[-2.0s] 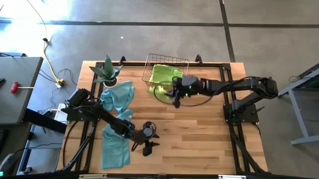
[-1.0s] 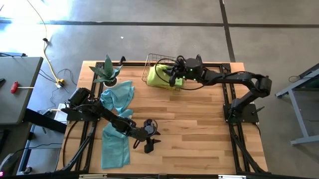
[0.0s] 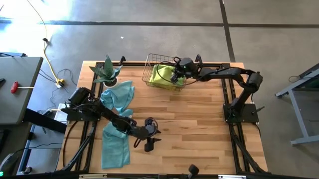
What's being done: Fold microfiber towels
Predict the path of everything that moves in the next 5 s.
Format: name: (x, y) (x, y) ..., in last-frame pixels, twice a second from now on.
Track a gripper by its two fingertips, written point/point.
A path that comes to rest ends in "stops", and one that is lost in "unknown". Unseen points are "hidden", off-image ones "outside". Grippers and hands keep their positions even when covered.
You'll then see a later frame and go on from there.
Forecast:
light blue towel: (116, 142) (116, 142) (116, 142) (116, 142) (116, 142) (125, 142) (134, 143) stops
robot's left gripper: (161, 134)/(161, 140) (161, 134)/(161, 140) (161, 126)/(162, 132) (125, 147)/(127, 152) (114, 134)/(118, 139) (122, 135)/(125, 140) (156, 133)/(157, 139) (157, 142)/(156, 148) (141, 144)/(142, 150) stops
robot's right gripper: (172, 71)/(172, 71) (172, 73)/(173, 70) (177, 73)/(179, 68) (180, 113)/(179, 107) (184, 138)/(183, 132) (185, 140)/(184, 134) (184, 139)/(183, 132) (179, 131)/(180, 125) (171, 126)/(172, 120) (168, 124)/(168, 119) (161, 127)/(159, 123)

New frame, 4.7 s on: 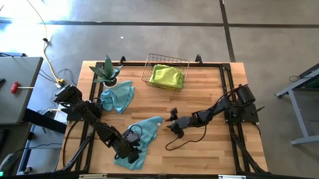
light blue towel: (137, 143) (137, 143) (137, 143) (137, 143) (137, 143) (139, 141) (140, 139) (141, 137) (142, 134) (148, 127) (167, 109)
robot's left gripper: (140, 146)/(142, 152) (141, 146)/(142, 151) (141, 145)/(142, 151) (141, 145)/(142, 151) (147, 141)/(148, 148) (154, 126)/(156, 133) (154, 114)/(157, 120) (156, 105)/(159, 110) (145, 110)/(149, 115) (140, 117)/(143, 122) (152, 114)/(156, 120)
robot's right gripper: (166, 126)/(165, 122) (160, 128)/(158, 124) (160, 124)/(158, 119) (161, 123)/(161, 123) (162, 124)/(162, 124) (161, 124)/(161, 124) (156, 111)/(156, 111) (155, 108)/(155, 108) (155, 106)/(155, 106) (157, 100)/(157, 100) (177, 83)/(177, 83)

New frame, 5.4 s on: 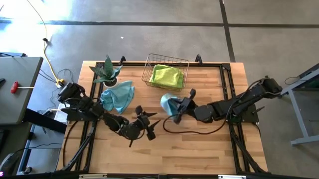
light blue towel: (171, 105) (169, 105) (168, 106) (170, 103) (170, 102) (169, 103) (167, 107) (166, 111) (169, 115) stops
robot's left gripper: (158, 114)/(161, 120) (161, 109)/(164, 115) (156, 100)/(161, 105) (164, 116)/(167, 122) (165, 112)/(168, 116) (161, 107)/(163, 109) (160, 103)/(162, 105) (167, 118)/(169, 122) (165, 125)/(168, 129) (166, 124)/(168, 128) (168, 126)/(170, 130)
robot's right gripper: (170, 98)/(170, 98) (167, 89)/(167, 89) (163, 93)/(163, 93) (163, 88)/(163, 88) (163, 86)/(163, 86) (163, 86)/(163, 86) (168, 99)/(168, 99) (177, 121)/(177, 121) (181, 133)/(181, 128) (180, 139)/(180, 132) (178, 133)/(178, 127)

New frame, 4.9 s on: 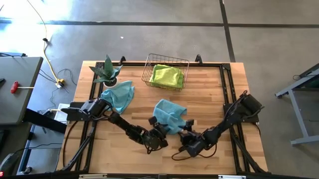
robot's left gripper: (168, 125)/(170, 129) (171, 126)/(172, 128) (168, 137)/(168, 140) (168, 132)/(168, 139) (167, 132)/(168, 139) (166, 128)/(167, 134) (162, 122)/(164, 128) (157, 118)/(160, 123) (160, 124)/(163, 128) (162, 120)/(165, 124) (160, 111)/(164, 113)
robot's right gripper: (178, 133)/(178, 127) (178, 133)/(178, 127) (175, 132)/(176, 126) (175, 131)/(175, 131) (170, 132)/(170, 132) (164, 131)/(164, 131) (163, 129)/(163, 129) (165, 123)/(165, 123) (166, 117)/(166, 117) (163, 114)/(163, 114) (163, 115)/(163, 115)

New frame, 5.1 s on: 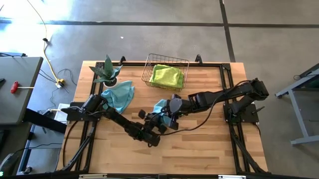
light blue towel: (164, 114) (163, 113) (163, 117) (163, 120) (166, 122) (166, 122) (166, 122) (166, 123) (166, 123) (166, 119) (167, 113)
robot's left gripper: (159, 111)/(162, 113) (155, 116)/(155, 116) (154, 132)/(154, 132) (152, 141)/(152, 141) (152, 144)/(152, 144) (158, 141)/(158, 141) (166, 135)/(166, 135) (162, 135)/(162, 135) (158, 134)/(158, 134) (145, 137)/(145, 137) (147, 112)/(147, 112)
robot's right gripper: (164, 115)/(164, 115) (165, 115)/(165, 115) (169, 117)/(169, 117) (170, 124)/(170, 122) (175, 135)/(174, 128) (175, 141)/(175, 135) (174, 139)/(175, 133) (176, 134)/(176, 128) (177, 136)/(177, 133) (178, 135)/(178, 135) (181, 113)/(181, 113)

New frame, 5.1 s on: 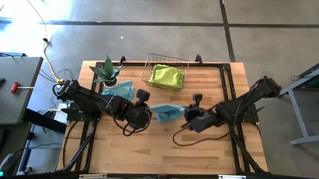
light blue towel: (167, 111) (168, 104) (170, 96) (172, 91) (169, 91) (169, 120) (169, 121) (169, 118) stops
robot's left gripper: (149, 107)/(149, 107) (153, 86)/(153, 86) (155, 86)/(155, 86) (153, 70)/(153, 70) (154, 91)/(154, 91) (148, 145)/(148, 145) (147, 137)/(147, 137) (151, 117)/(151, 117) (152, 110)/(152, 110) (155, 107)/(155, 108) (152, 99)/(151, 104)
robot's right gripper: (183, 108)/(183, 108) (185, 87)/(185, 87) (191, 86)/(191, 86) (194, 72)/(194, 72) (190, 89)/(190, 89) (186, 135)/(186, 135) (186, 132)/(186, 132) (187, 117)/(187, 117) (185, 110)/(185, 110) (186, 111)/(186, 109) (186, 112)/(186, 107)

